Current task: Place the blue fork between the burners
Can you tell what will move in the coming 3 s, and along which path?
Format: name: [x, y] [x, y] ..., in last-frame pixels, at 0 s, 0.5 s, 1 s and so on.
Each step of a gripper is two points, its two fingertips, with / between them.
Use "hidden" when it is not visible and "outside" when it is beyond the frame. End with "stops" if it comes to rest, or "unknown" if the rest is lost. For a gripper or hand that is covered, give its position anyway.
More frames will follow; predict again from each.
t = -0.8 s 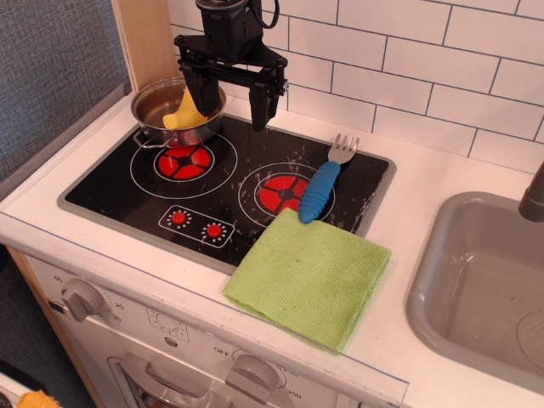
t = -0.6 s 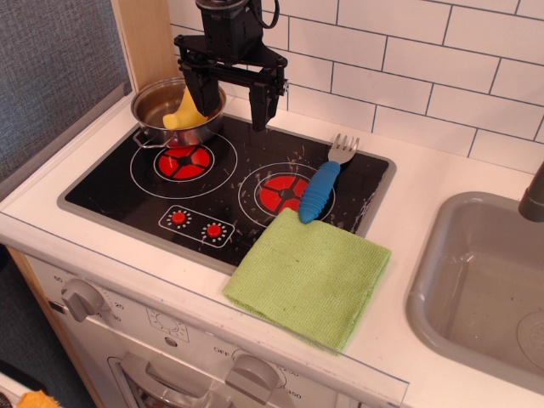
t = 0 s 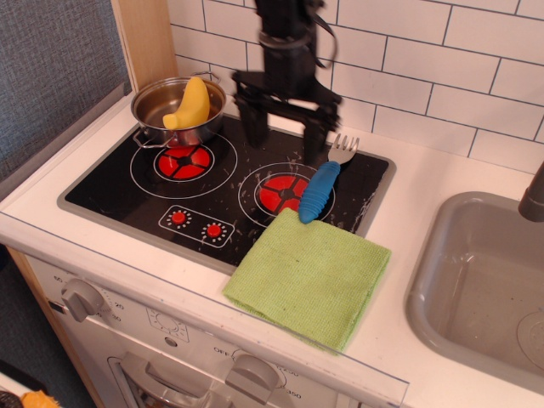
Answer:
blue-handled fork: [326, 179] [327, 180] [327, 181] [298, 135] [225, 124] [232, 142] [240, 160]
black robot gripper: [255, 145]/[311, 163] [298, 175]/[350, 194] [307, 190]/[338, 201] [284, 141]/[311, 149] [209, 132]/[236, 139] [205, 140]/[243, 151] [201, 148]/[249, 163]

